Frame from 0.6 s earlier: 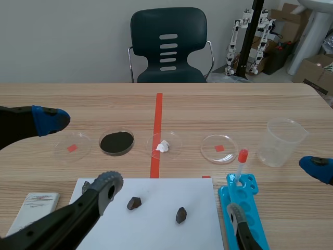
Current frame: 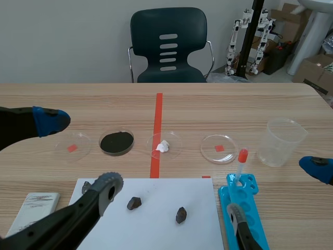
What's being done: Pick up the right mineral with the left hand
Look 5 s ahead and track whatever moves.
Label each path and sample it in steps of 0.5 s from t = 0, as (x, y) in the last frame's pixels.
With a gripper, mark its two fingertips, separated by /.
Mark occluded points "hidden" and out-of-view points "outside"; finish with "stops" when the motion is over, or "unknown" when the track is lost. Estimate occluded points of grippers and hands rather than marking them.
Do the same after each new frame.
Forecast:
dark brown mineral: (181, 215) (181, 215) (181, 215) (181, 215) (181, 215) (181, 215) (181, 214) (182, 212) (172, 198) (129, 153) (76, 140)
robot's left gripper: (72, 122)/(115, 171) (104, 135)/(143, 180) (147, 167)/(175, 203) (174, 182)/(200, 215) (170, 195)/(194, 226) (169, 199)/(192, 230) (178, 204)/(192, 222) (185, 206)/(190, 212) (182, 196)/(186, 202) (123, 147)/(128, 153) (81, 135)/(88, 141)

